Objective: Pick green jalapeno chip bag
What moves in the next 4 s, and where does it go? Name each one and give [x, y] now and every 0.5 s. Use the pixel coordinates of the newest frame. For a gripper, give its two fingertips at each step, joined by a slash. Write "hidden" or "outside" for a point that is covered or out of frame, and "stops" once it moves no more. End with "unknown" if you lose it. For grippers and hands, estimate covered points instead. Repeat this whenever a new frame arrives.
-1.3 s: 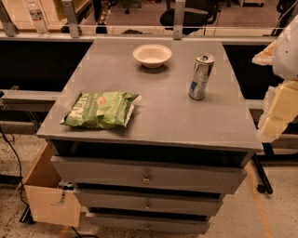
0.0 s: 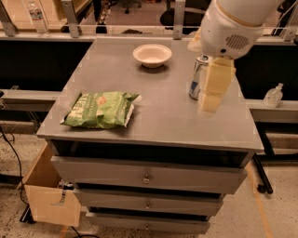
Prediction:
green jalapeno chip bag: [100, 110] [100, 110] [100, 110] [100, 110] [100, 110] [97, 107] [99, 105] [110, 90] [116, 75]
robot gripper with yellow fingers: [206, 115]/[202, 100] [182, 112]/[178, 96] [163, 113]/[160, 96] [146, 116]/[143, 98] [132, 118]/[129, 100] [125, 118]/[124, 101] [125, 110]/[123, 104] [130, 88]/[129, 83] [139, 70]/[137, 66]

